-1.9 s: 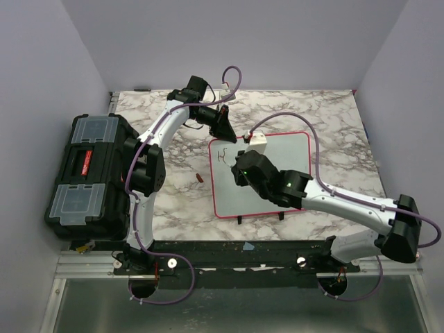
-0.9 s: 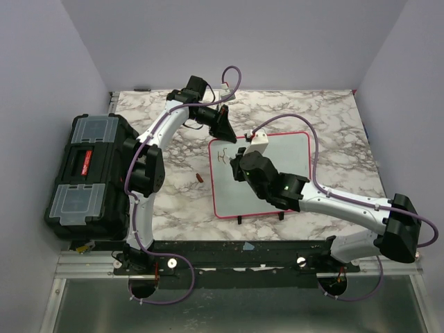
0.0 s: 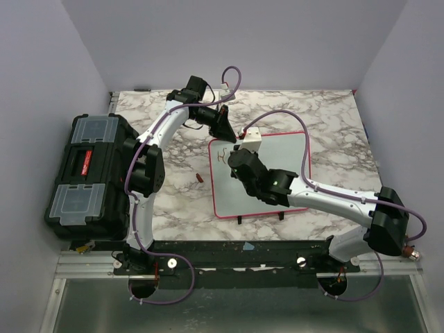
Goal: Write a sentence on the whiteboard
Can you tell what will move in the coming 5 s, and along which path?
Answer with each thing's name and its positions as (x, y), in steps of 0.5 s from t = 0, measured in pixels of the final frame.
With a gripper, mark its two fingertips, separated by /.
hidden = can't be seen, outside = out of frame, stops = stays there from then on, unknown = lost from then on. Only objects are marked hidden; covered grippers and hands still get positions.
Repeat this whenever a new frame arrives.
robot's right gripper: (234, 157)/(236, 157) (234, 162)/(235, 162) (238, 161)/(240, 161) (237, 158)/(239, 158) (237, 158)/(239, 158) (239, 162)/(241, 162) (242, 160)/(244, 159) (242, 156)/(243, 156) (242, 156)/(243, 155) (242, 164)/(243, 164) (243, 168)/(244, 168)

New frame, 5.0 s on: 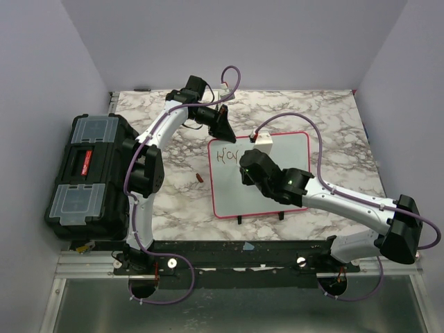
robot's right gripper: (243, 168)/(244, 168) (241, 156)/(243, 156) (240, 154)/(242, 154) (244, 155)/(245, 155) (244, 159)/(246, 159) (241, 158)/(243, 157) (246, 151)/(248, 151) (247, 155)/(249, 155) (247, 155)/(249, 155) (248, 163)/(250, 163) (251, 164)/(252, 164)

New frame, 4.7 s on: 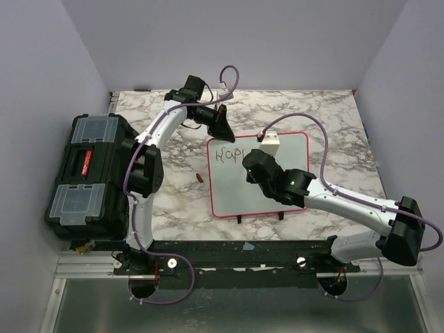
white marker pen: hidden (253, 163) hidden hidden hidden hidden (257, 157) (263, 158) (262, 158) (257, 157) hidden
robot's right gripper: (249, 165)/(251, 165) (250, 162)/(252, 162) (247, 156)/(249, 156) (248, 154)/(250, 154) (252, 159)/(253, 159) (248, 159)/(250, 159) (254, 153)/(255, 153) (259, 157)/(261, 157) (258, 158)/(259, 158) (254, 154)/(256, 154) (253, 154)/(255, 154)

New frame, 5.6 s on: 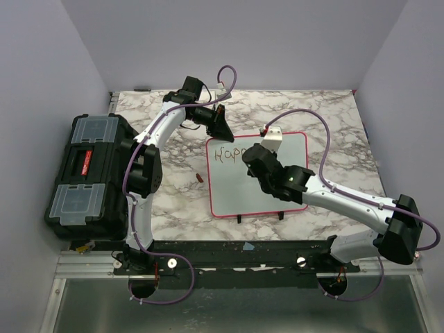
robot's right gripper: (252, 158)/(254, 159) (252, 161)/(254, 161) (251, 150)/(252, 150) (251, 149)/(253, 150) (259, 151)/(261, 152) (264, 148)/(266, 148) (261, 154)/(263, 154) (257, 160)/(259, 160) (258, 156)/(260, 156) stops

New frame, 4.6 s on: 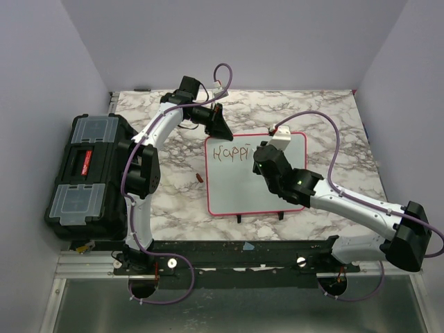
robot's right gripper: (257, 154)/(259, 154) (258, 157)/(260, 157) (260, 162)/(261, 163) (258, 158)/(260, 158) (257, 152)/(259, 153) (259, 151)/(261, 151) (261, 157)/(263, 157) (264, 160)/(265, 160) (265, 159)/(267, 159) (264, 156)/(266, 156) (267, 155)/(269, 155)

